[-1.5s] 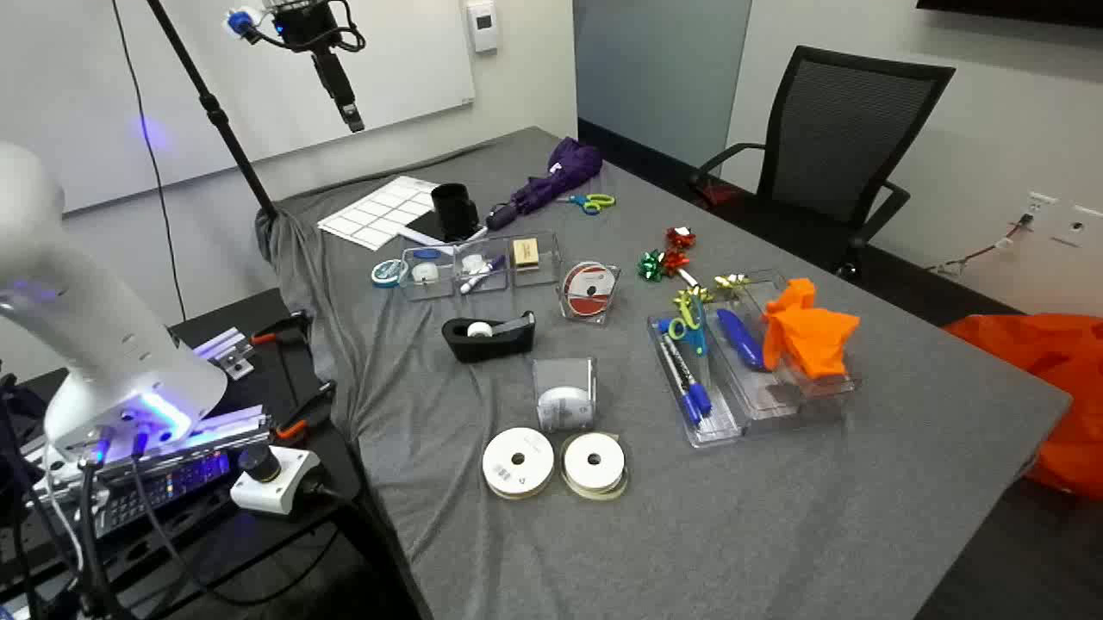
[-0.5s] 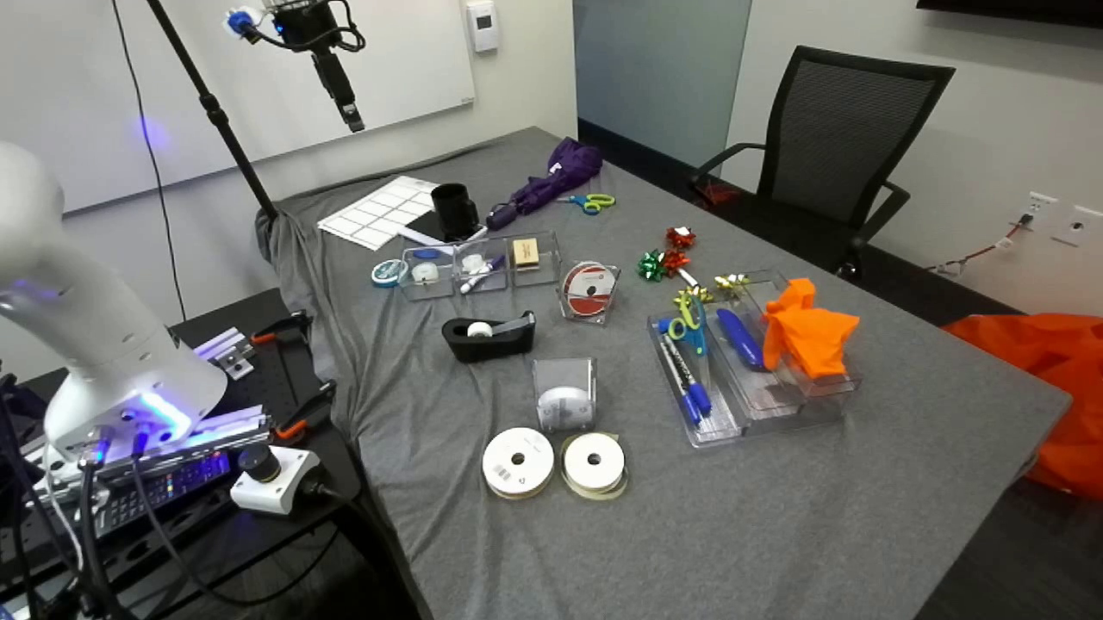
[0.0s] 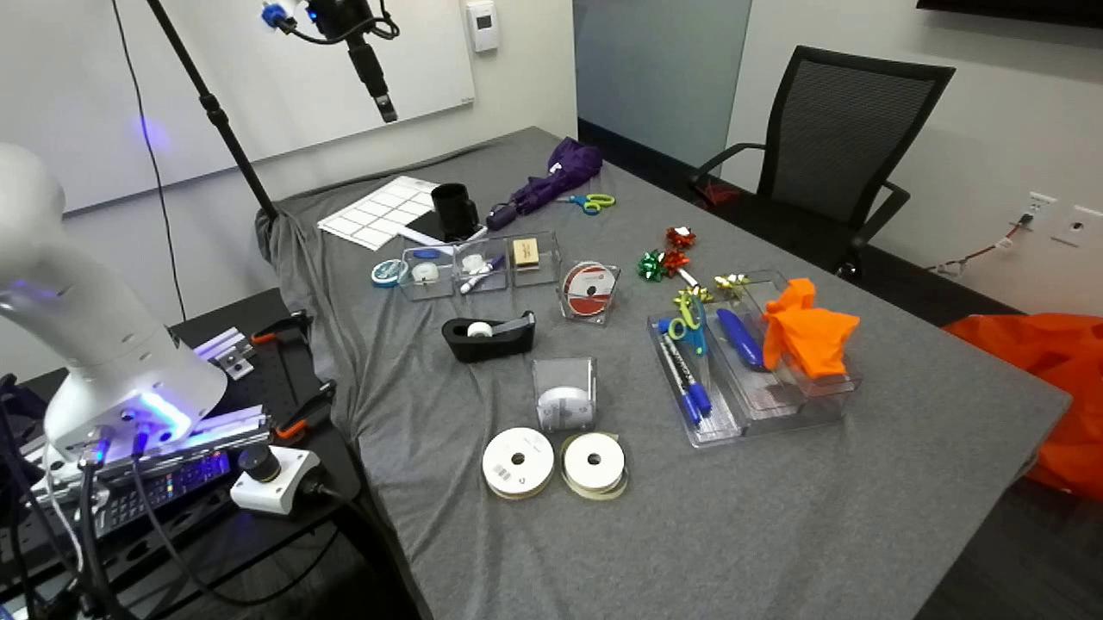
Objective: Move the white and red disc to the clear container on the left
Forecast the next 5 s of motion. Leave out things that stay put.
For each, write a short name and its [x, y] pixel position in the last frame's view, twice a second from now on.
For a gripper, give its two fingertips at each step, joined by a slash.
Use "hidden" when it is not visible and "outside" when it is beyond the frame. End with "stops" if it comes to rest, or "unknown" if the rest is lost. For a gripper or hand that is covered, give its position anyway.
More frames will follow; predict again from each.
gripper: [393, 117]/[386, 105] [457, 136]/[450, 121] [484, 146]/[476, 130] [490, 150]/[482, 134] [539, 178]/[524, 163] [580, 210]/[559, 190] [605, 238]/[584, 218] [608, 262]/[587, 243] [603, 272]/[583, 252] [606, 276]/[585, 256] [610, 280]/[597, 268]

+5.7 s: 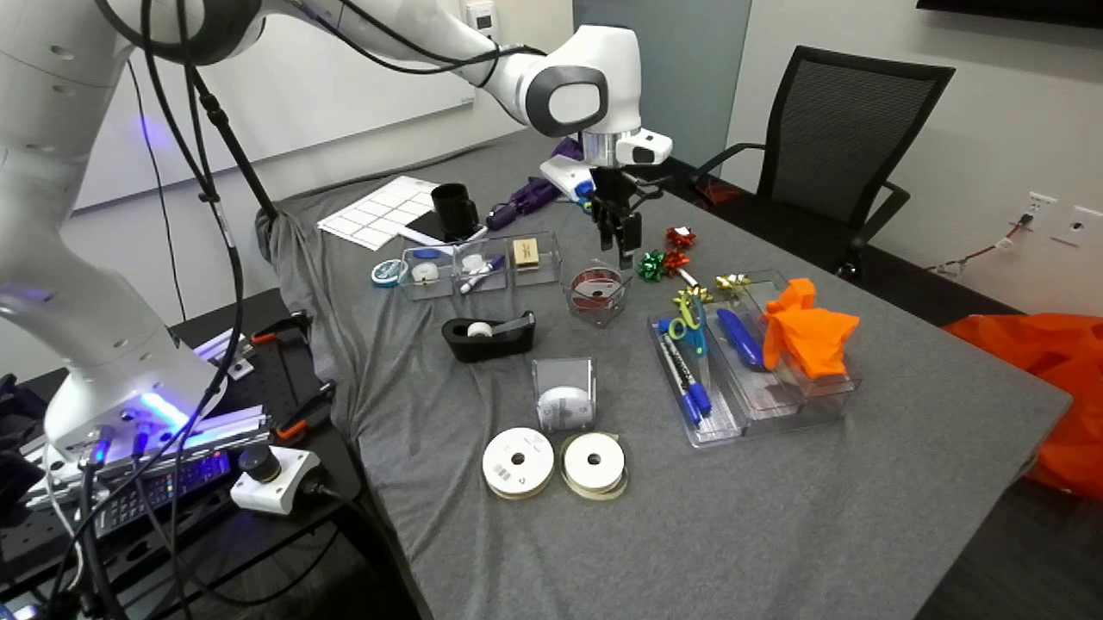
gripper: [627, 267]/[609, 251] [605, 220]/[588, 197] [604, 225]/[586, 201] [602, 264]/[588, 237] [601, 272]/[591, 242] [601, 270]/[595, 240] [601, 270]/[596, 240] [603, 285]/[598, 256] [601, 290]/[596, 266] [599, 289]/[597, 280] [597, 286]/[594, 277]

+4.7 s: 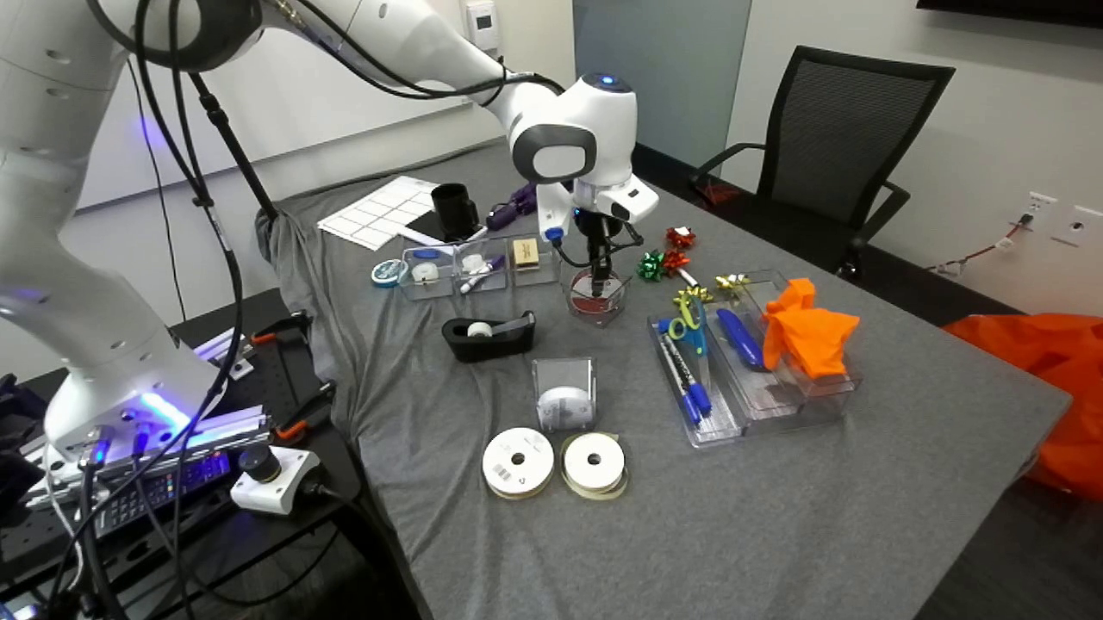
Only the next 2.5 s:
white and red ribbon spool: [595, 293] [579, 271] [563, 250] [546, 238] [532, 238] [531, 251]
gripper: [599, 289]/[597, 280] [591, 276]/[588, 267] [567, 247]/[564, 237] [550, 234]/[546, 225] [532, 230]/[527, 222] [539, 236]/[532, 222]

